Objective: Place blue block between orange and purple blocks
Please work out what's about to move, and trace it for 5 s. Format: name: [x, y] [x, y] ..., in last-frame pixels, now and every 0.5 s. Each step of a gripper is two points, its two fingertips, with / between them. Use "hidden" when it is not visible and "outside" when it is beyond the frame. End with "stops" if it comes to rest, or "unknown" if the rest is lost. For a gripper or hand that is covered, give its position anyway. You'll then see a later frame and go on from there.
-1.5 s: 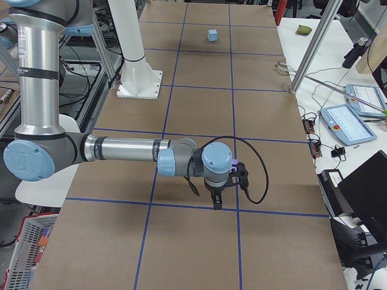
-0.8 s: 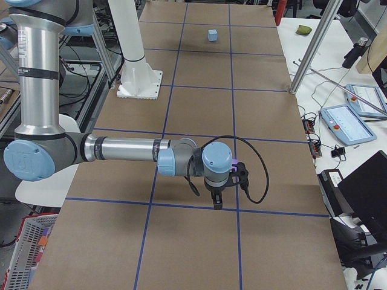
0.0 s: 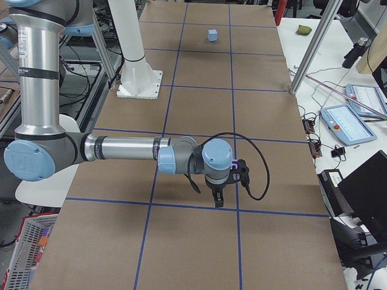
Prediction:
robot's left gripper: outside outside/[219, 4] [215, 13]/[216, 18] [212, 23]/[213, 29] [213, 27]/[213, 34] [212, 29]/[212, 36] [210, 32]/[210, 39] [210, 35]/[210, 39] [211, 34]/[211, 38] [215, 42]/[215, 45] [209, 59]/[210, 63]

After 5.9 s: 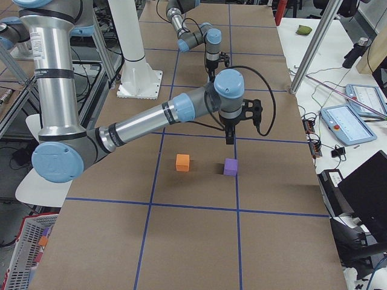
light blue block: hidden hidden hidden [212, 85] [212, 85] [212, 85] [212, 85] [212, 85] [212, 84] [213, 85] [220, 96]
robot's left gripper: [210, 82]/[211, 87] [210, 80]/[211, 88] [213, 73]/[214, 81] [220, 54]/[220, 61] [222, 33]/[222, 40] [221, 20]/[222, 27] [222, 19]/[221, 27] [223, 17]/[222, 25] [224, 17]/[222, 25] [226, 12]/[225, 20] [227, 3]/[225, 9]
robot's right gripper: [233, 110]/[232, 130] [237, 78]/[234, 95] [231, 61]/[228, 77] [221, 57]/[219, 69] [218, 60]/[217, 71] [215, 69]/[215, 78] [212, 75]/[213, 84] [212, 80]/[214, 89] [213, 83]/[214, 90] [211, 80]/[212, 85] [222, 91]/[223, 98]

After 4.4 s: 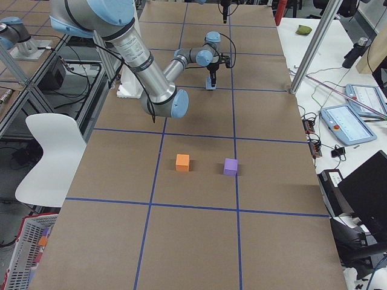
light blue block: [210, 83] [219, 90] [220, 118] [216, 142] [210, 155] [209, 158] [208, 162] stops
robot's left gripper: [225, 15]/[224, 23] [227, 5]/[225, 12] [227, 0]/[223, 7] stops
robot's right gripper: [212, 81]/[212, 86] [218, 86]/[218, 92] [227, 113]/[228, 121] [219, 139]/[219, 148] [212, 154]/[212, 163] [213, 158]/[212, 167] [212, 159]/[212, 167] [211, 160]/[210, 168] [210, 156]/[210, 169] [211, 148]/[211, 162] [222, 151]/[225, 168]

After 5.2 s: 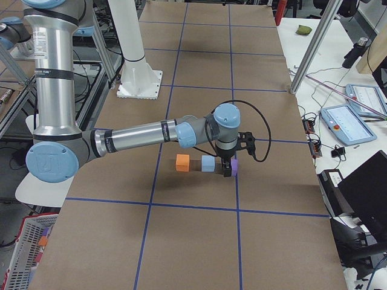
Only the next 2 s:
robot's left gripper: [227, 0]/[223, 7] outside/[219, 3] outside/[214, 1] stops
robot's right gripper: [223, 160]/[226, 179] [215, 176]/[218, 197] [212, 180]/[215, 201] stops

